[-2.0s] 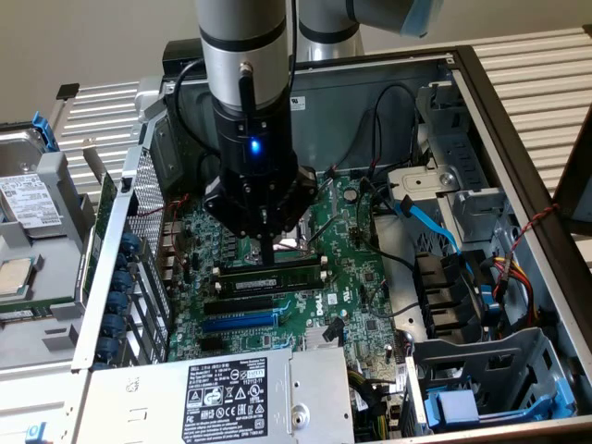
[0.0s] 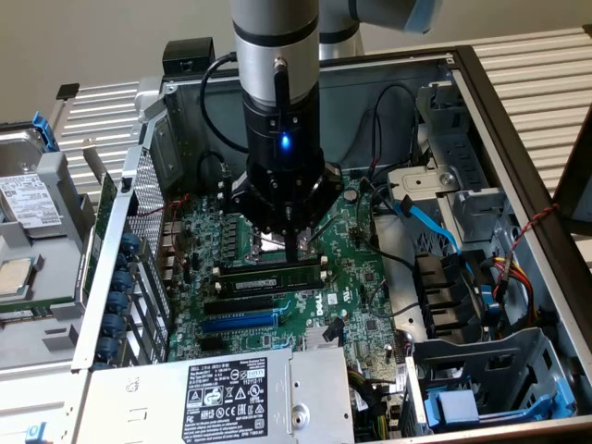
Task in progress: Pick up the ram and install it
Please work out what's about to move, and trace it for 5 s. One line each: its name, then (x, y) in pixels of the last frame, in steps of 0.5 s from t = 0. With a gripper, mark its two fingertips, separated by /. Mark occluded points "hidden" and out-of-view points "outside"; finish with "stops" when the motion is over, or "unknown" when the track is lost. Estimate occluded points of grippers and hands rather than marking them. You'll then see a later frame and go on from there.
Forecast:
black robot gripper: (289, 262)/(294, 261) (298, 261)/(303, 260) (301, 262)/(307, 261) (302, 263)/(307, 262) (302, 266)/(308, 265) (302, 268)/(308, 267) (302, 270)/(308, 269) stops

